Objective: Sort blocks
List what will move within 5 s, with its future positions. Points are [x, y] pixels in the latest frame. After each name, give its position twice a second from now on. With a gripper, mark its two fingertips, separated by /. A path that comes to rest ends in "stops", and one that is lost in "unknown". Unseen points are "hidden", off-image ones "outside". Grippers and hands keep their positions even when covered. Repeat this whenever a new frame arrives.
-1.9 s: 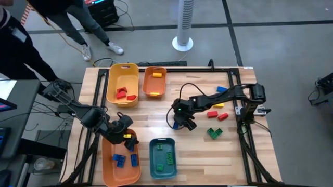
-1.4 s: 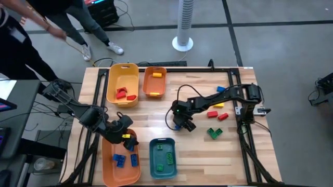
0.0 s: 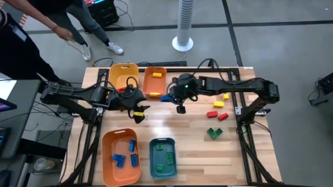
blue block: [167, 98] [165, 98] [165, 99] [165, 101] [163, 99] [162, 102] [136, 134] [124, 154] [127, 157] stops
robot's left gripper: [147, 99]/[150, 106] [158, 94]/[161, 102] [161, 93]/[163, 101] [164, 97]/[166, 102] [161, 96]/[161, 96] [160, 100]/[160, 100] [127, 140]/[127, 140] [122, 153]/[122, 153] [120, 155]/[120, 155] [117, 157]/[120, 162] [127, 130]/[130, 134]
robot's right gripper: [166, 102]/[165, 99] [164, 100]/[164, 97] [163, 102]/[162, 98] [164, 105]/[163, 100] [169, 102]/[168, 96] [171, 102]/[171, 95] [180, 93]/[180, 86] [179, 91]/[179, 84] [191, 96]/[192, 90] [204, 96]/[207, 90] [215, 108]/[216, 102]

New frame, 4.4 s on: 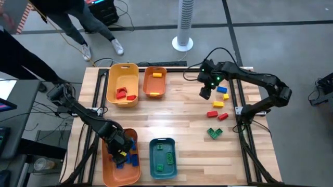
yellow block: [219, 104] [219, 104] hidden [213, 100] [187, 88] [170, 79] [165, 79] [162, 79] [159, 76] [154, 77] [155, 82]
robot's left gripper: [116, 156]/[119, 162] [126, 136]/[129, 140] [130, 122]/[133, 126] [133, 116]/[135, 121] [154, 97]/[156, 103] [158, 86]/[160, 92] [167, 82]/[170, 90] [169, 79]/[170, 83] [166, 78]/[167, 81] [156, 82]/[158, 83] [153, 86]/[156, 88]
robot's right gripper: [201, 94]/[204, 89] [213, 106]/[215, 100] [218, 109]/[218, 102] [214, 105]/[214, 103] [185, 91]/[185, 88] [170, 79]/[170, 77] [164, 81]/[165, 79] [165, 81]/[165, 79] [166, 82]/[167, 75] [176, 77]/[179, 70] [188, 84]/[192, 78]

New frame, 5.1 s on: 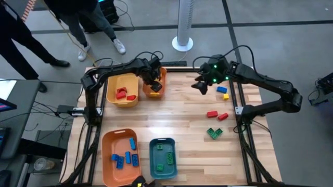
red block: [212, 114] [212, 114] [212, 114] [212, 114] [209, 112] [192, 98] [173, 83] [164, 82] [157, 82] [158, 81] [155, 80]
robot's left gripper: [152, 85]/[156, 89] [153, 82]/[158, 88] [154, 76]/[159, 82] [153, 76]/[158, 83] [149, 75]/[153, 83] [149, 83]/[151, 90] [162, 86]/[163, 92] [167, 87]/[167, 95] [162, 81]/[161, 90] [161, 83]/[161, 87] [160, 81]/[160, 85]
robot's right gripper: [191, 86]/[195, 80] [201, 97]/[204, 90] [210, 116]/[210, 107] [210, 117]/[211, 109] [211, 118]/[212, 113] [188, 103]/[189, 100] [170, 83]/[171, 81] [161, 83]/[162, 80] [154, 84]/[155, 81] [154, 86]/[155, 83] [161, 85]/[163, 76]

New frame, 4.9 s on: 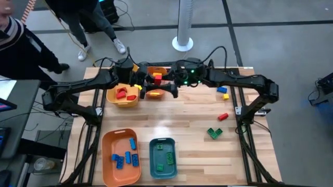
red block: [158, 80] [140, 79] hidden [129, 90] stops
robot's left gripper: [161, 81]/[161, 85] [140, 84]/[142, 86] [123, 90]/[126, 92] [122, 90]/[130, 94] [131, 74]/[139, 78] [146, 74]/[153, 79] [164, 72]/[168, 81] [170, 80]/[172, 90] [163, 84]/[165, 93] [159, 70]/[165, 77] [158, 73]/[163, 80]
robot's right gripper: [157, 87]/[158, 80] [183, 81]/[186, 73] [181, 78]/[184, 70] [182, 79]/[186, 71] [185, 75]/[189, 68] [192, 88]/[199, 83] [198, 92]/[205, 91] [200, 95]/[209, 94] [204, 96]/[213, 93] [217, 102]/[226, 99] [215, 96]/[222, 90]

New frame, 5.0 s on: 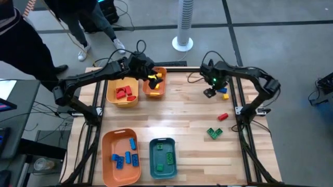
blue block: [222, 90] [222, 90] [222, 90] [215, 88] [197, 83] [179, 78] [170, 79] [164, 81] [142, 106] [125, 142] [120, 155]
robot's left gripper: [158, 73]/[163, 80] [155, 76]/[160, 83] [155, 77]/[160, 84] [154, 79]/[158, 86] [159, 84]/[161, 92] [168, 82]/[169, 88] [171, 83]/[171, 90] [172, 86]/[172, 89] [147, 104]/[147, 107] [124, 147]/[125, 151] [115, 154]/[119, 159]
robot's right gripper: [215, 96]/[222, 90] [218, 92]/[223, 85] [220, 92]/[224, 85] [220, 95]/[222, 91] [201, 84]/[203, 83] [176, 77]/[177, 74] [166, 84]/[167, 82] [165, 87]/[166, 84] [181, 82]/[184, 75] [186, 75]/[191, 68] [187, 88]/[190, 80]

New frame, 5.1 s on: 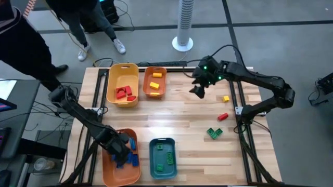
green block: [212, 133] [212, 133] [212, 133] [211, 133] [210, 133] [208, 132] [189, 131] [174, 139] [162, 151] [157, 153] [156, 153]
robot's left gripper: [114, 152]/[120, 159] [123, 133]/[129, 139] [133, 97]/[139, 102] [132, 92]/[137, 98] [132, 89]/[137, 96] [133, 83]/[137, 91] [145, 77]/[148, 87] [142, 83]/[148, 88] [137, 84]/[144, 88] stops
robot's right gripper: [189, 91]/[192, 83] [205, 110]/[210, 103] [204, 124]/[209, 117] [207, 133]/[214, 126] [207, 135]/[213, 128] [208, 129]/[209, 126] [188, 132]/[187, 129] [177, 142]/[175, 138] [165, 154]/[163, 151] [168, 161]/[164, 155] [181, 145]/[178, 136]

